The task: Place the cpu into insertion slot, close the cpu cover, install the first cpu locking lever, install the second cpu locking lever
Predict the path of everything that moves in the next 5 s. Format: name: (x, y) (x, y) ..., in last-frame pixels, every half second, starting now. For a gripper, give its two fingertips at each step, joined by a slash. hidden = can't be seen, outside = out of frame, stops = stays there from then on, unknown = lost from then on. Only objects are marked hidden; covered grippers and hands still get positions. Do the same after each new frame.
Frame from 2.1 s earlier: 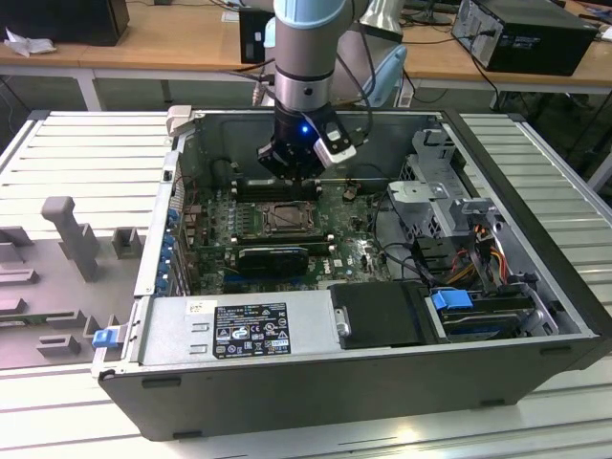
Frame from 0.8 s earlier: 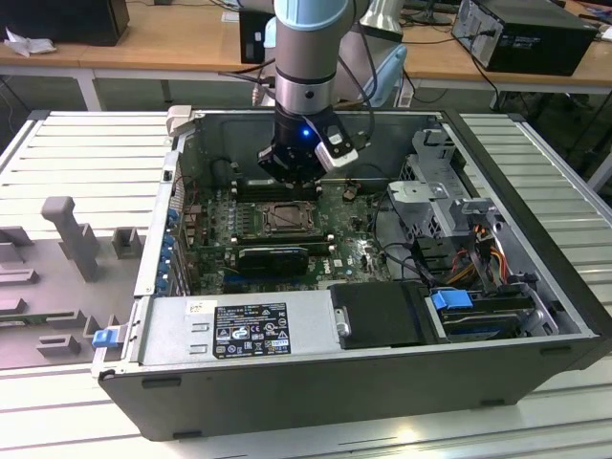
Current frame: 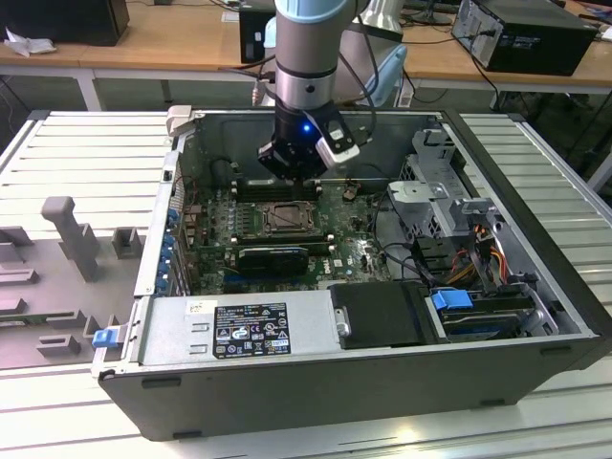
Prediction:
gripper: (297, 195)/(296, 195) (297, 197)/(297, 197) (297, 200)/(297, 200) (298, 201)/(297, 201) (298, 202)/(297, 202) (298, 203)/(298, 203) (298, 205)/(298, 205) stops

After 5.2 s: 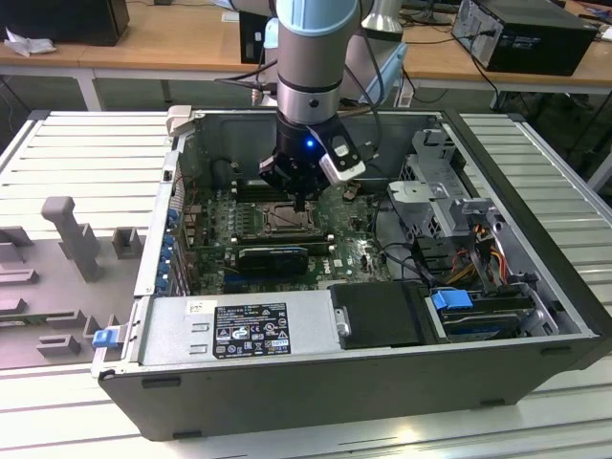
gripper: (299, 210)/(299, 210) (299, 211)/(299, 211) (299, 210)/(299, 210) (300, 207)/(299, 207) (300, 208)/(300, 208) (301, 212)/(301, 212) (302, 216)/(301, 216) (301, 224)/(301, 224) (292, 224)/(291, 224) (284, 226)/(283, 226) (274, 234)/(274, 234)

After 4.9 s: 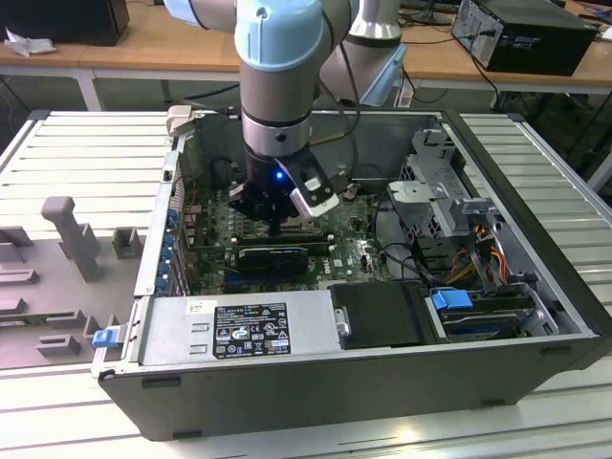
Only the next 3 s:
gripper: (276, 233)/(276, 233) (267, 233)/(267, 233) stops

